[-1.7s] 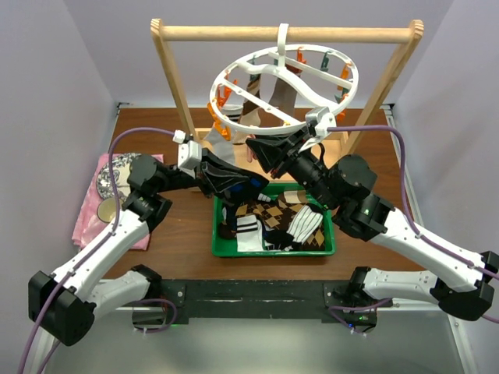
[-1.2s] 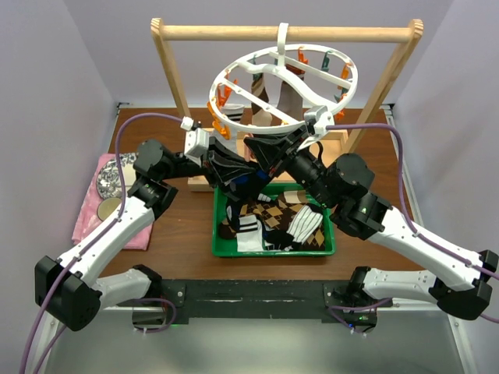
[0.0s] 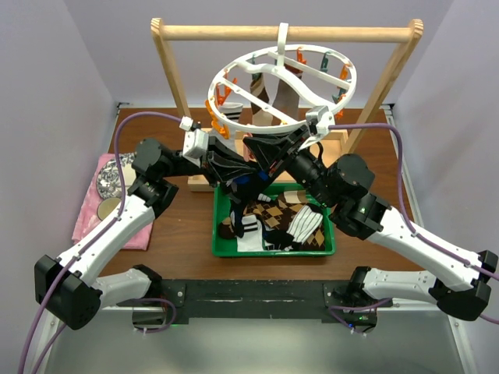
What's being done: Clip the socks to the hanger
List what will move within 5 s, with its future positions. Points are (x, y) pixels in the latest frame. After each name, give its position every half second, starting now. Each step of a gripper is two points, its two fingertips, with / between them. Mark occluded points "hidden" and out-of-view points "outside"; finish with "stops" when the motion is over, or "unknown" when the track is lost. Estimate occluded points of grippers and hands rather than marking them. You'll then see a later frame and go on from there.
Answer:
black sock with blue and white marks: (245, 192) (245, 192) (245, 192) (245, 191) (243, 190) (241, 188) (238, 185) (234, 172) stops
robot's left gripper: (257, 165)/(257, 168) (257, 165)/(257, 167) (257, 166)/(257, 168) (257, 166)/(257, 168) (256, 163)/(256, 165) (256, 162)/(256, 164) (253, 156)/(253, 158) (230, 133)/(236, 139) (195, 117)/(207, 120) (182, 106)/(203, 112) (243, 143)/(249, 160)
robot's right gripper: (243, 140)/(247, 137) (244, 141)/(248, 138) (243, 142)/(247, 139) (244, 143)/(248, 140) (245, 142)/(249, 139) (245, 143)/(249, 140) (231, 164)/(247, 148) (244, 181)/(263, 159) (282, 176)/(311, 162) (300, 160)/(333, 149) (305, 143)/(332, 134)

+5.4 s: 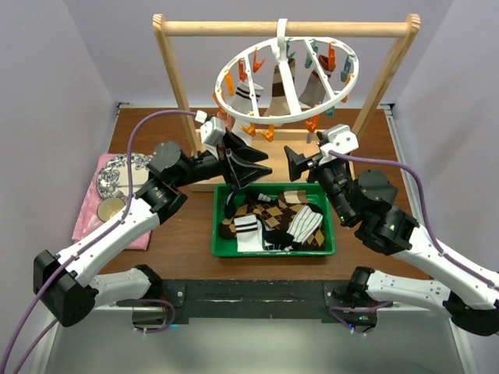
black sock with blue and white marks: (232, 171) (231, 167) (229, 163) (228, 164) (228, 162) (227, 161) (227, 161) (228, 162) (228, 162) (227, 161) (232, 149)
robot's left gripper: (268, 156)/(272, 169) (266, 122)/(273, 133) (268, 114)/(275, 124) (247, 116)/(256, 126) (245, 111)/(259, 126) (251, 110)/(257, 117) (231, 108)/(241, 118) (231, 112)/(241, 120) (231, 112)/(242, 120) (222, 106)/(235, 111) (204, 87)/(219, 89)
robot's right gripper: (286, 145)/(316, 131) (291, 150)/(320, 137) (281, 157)/(307, 143) (269, 156)/(295, 141) (265, 156)/(290, 141) (255, 152)/(280, 136) (237, 147)/(261, 132) (238, 147)/(261, 132) (249, 163)/(270, 148) (277, 158)/(303, 138) (264, 127)/(297, 111)

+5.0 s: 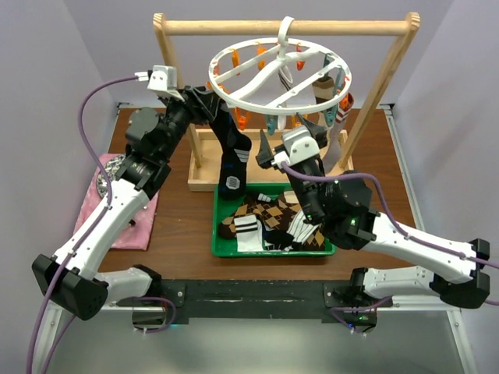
robot's left gripper: (204, 87)/(219, 89) (199, 88)/(214, 90) (194, 98)/(212, 102) (229, 129)/(237, 139) (243, 128)/(255, 142) (249, 125)/(258, 136) (254, 128)/(256, 131) (252, 126)/(255, 130) stops
robot's right gripper: (264, 127)/(297, 111) (277, 101)/(314, 85) (256, 107)/(284, 92) (255, 108)/(281, 95) (256, 107)/(279, 96) (254, 109)/(275, 98) (256, 108)/(283, 95) (272, 143)/(296, 122) (240, 161)/(251, 148) (250, 139)/(262, 129) (255, 136)/(267, 126)

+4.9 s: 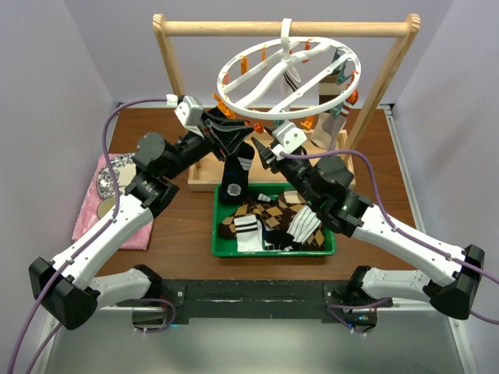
black sock with blue and white marks: (234, 156) (234, 156) (234, 156) (233, 155) (232, 153) (231, 150) (228, 145) stops
white round clip hanger: (288, 79) (288, 79) (287, 79) (285, 79) (283, 80) (281, 80) (274, 79) stops
robot's left gripper: (249, 123)/(252, 126) (250, 123)/(252, 127) (248, 124)/(251, 127) (246, 120)/(258, 137) (244, 110)/(255, 131) (253, 115)/(260, 136) (255, 112)/(262, 132) (258, 118)/(261, 140) (258, 120)/(261, 140) (260, 123)/(262, 134) (260, 122)/(261, 128)
robot's right gripper: (253, 136)/(264, 127) (254, 134)/(269, 123) (254, 130)/(263, 123) (256, 129)/(261, 125) (258, 135)/(262, 131) (246, 142)/(250, 139) (245, 141)/(248, 139) (246, 143)/(247, 141) (244, 144)/(245, 142) (245, 145)/(246, 143) (244, 150)/(246, 146)

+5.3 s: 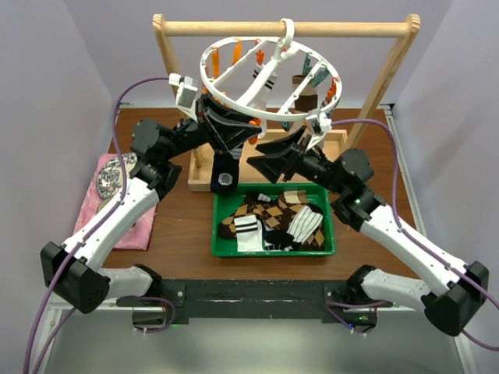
white round clip hanger: (271, 79) (272, 79) (273, 79) (274, 79) (273, 79) (273, 79) (275, 79) (278, 79) stops
white sock with black stripes: (250, 235) (250, 235) (250, 235) (250, 235) (250, 235) (250, 235) (250, 235) (250, 234) (252, 226) (257, 213) (261, 207)
robot's left gripper: (259, 120)/(261, 127) (254, 118)/(256, 125) (248, 117)/(250, 124) (247, 117)/(249, 124) (246, 118)/(248, 124) (243, 117)/(246, 124) (243, 121)/(245, 126) (243, 125)/(243, 125) (243, 125)/(243, 125) (242, 122)/(242, 122) (233, 113)/(236, 118)
robot's right gripper: (248, 158)/(256, 146) (271, 150)/(285, 140) (287, 184)/(315, 185) (296, 219)/(316, 223) (261, 218)/(269, 216) (244, 222)/(251, 219) (249, 219)/(256, 216) (250, 219)/(256, 217) (252, 214)/(252, 214) (263, 193)/(263, 193) (266, 178)/(279, 170)

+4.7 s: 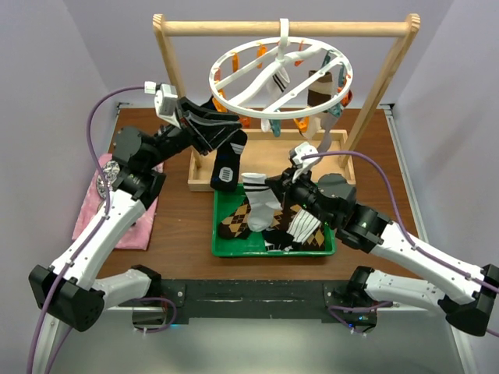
white sock with black stripes: (260, 201) (262, 211) (263, 216) stops
robot's left gripper: (238, 116)/(241, 122) (231, 113)/(235, 118) (230, 120)/(231, 121) (225, 133)/(226, 134) (215, 160)/(216, 161) (214, 174)/(214, 175) (206, 177)/(206, 178) (194, 176)/(195, 176) (193, 177)/(194, 178) (196, 182)/(197, 182) (197, 183)/(198, 184)
robot's right gripper: (266, 179)/(266, 179) (268, 155)/(281, 147) (232, 154)/(257, 131) (235, 136)/(266, 114) (233, 125)/(256, 109) (252, 125)/(266, 117) (232, 132)/(262, 115) (238, 124)/(269, 111) (230, 122)/(260, 110) (230, 116)/(258, 107) (228, 114)/(253, 106)

